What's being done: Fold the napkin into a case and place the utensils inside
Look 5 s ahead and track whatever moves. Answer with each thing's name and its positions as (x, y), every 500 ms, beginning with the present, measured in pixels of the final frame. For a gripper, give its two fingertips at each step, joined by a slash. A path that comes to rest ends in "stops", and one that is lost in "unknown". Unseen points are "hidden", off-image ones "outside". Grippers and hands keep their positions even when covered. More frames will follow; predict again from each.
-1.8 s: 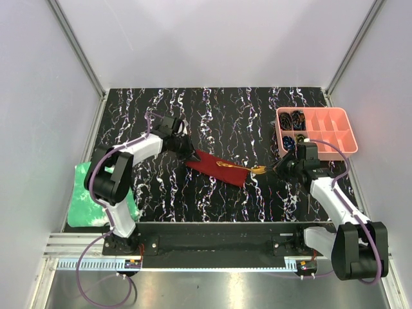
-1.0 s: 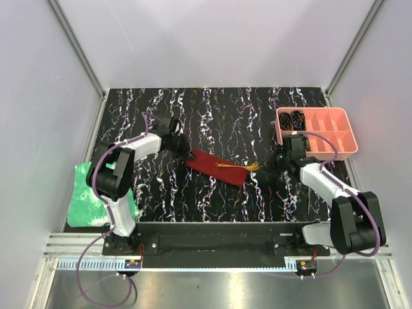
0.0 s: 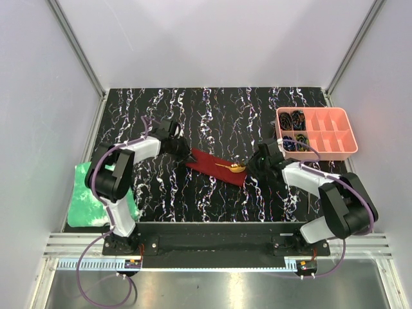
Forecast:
silver fork: (309, 191) (309, 191) (308, 191) (299, 186) (282, 191) (276, 179) (271, 170) (263, 168) (248, 154) (235, 153) (231, 154)
left gripper: (197, 161)/(194, 162) (209, 159)/(207, 161) (216, 160)/(214, 162) (218, 161)/(216, 163) (231, 169)/(230, 172) (254, 174)/(253, 178) (261, 181)/(261, 187) (253, 178)/(255, 186) (235, 170)/(233, 176) (225, 165)/(222, 169) (223, 164)/(219, 169)
right gripper: (244, 166)/(245, 169) (286, 168)/(294, 174) (303, 171)/(312, 176) (298, 182)/(302, 184) (284, 188)/(286, 191) (276, 176)/(278, 179) (273, 167)/(275, 171) (274, 160)/(275, 166) (261, 154)/(268, 165) (241, 147)/(249, 156) (232, 145)/(239, 153)

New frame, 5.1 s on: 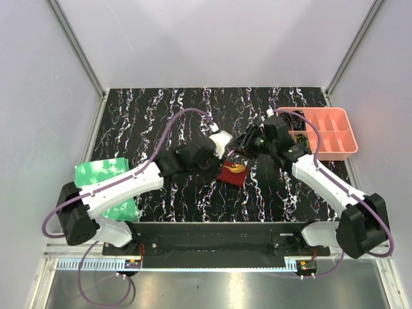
silver fork: (230, 154) (225, 160) (219, 158) (220, 155) (215, 160) (219, 164) (231, 164) (242, 165) (241, 171) (235, 172) (228, 172)
left gripper: (223, 164)/(220, 169) (226, 171)/(227, 175) (221, 166)/(220, 169) (212, 162)/(210, 166) (209, 162)/(209, 167) (208, 163)/(207, 167) (202, 159)/(200, 162) (196, 156)/(194, 159) (193, 159)/(191, 161) stops
right gripper: (231, 145)/(237, 153) (223, 147)/(232, 154) (227, 140)/(234, 147) (231, 136)/(237, 141) (229, 147)/(232, 150) (233, 155)/(236, 158) (248, 161)/(249, 164) (260, 166)/(261, 169) (257, 171)/(259, 175) (251, 172)/(252, 176) (243, 172)/(245, 176)

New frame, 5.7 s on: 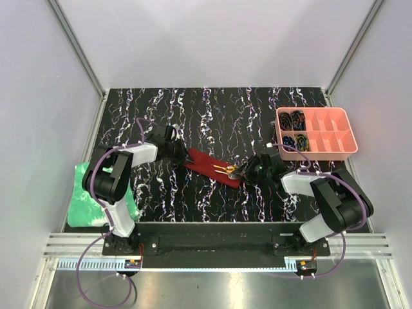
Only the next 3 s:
left gripper: (194, 162)/(191, 164) (194, 158)/(191, 161) (191, 157)/(188, 159) (186, 155)/(183, 158) (185, 155)/(182, 157) (184, 154)/(181, 157) (186, 151)/(181, 155)

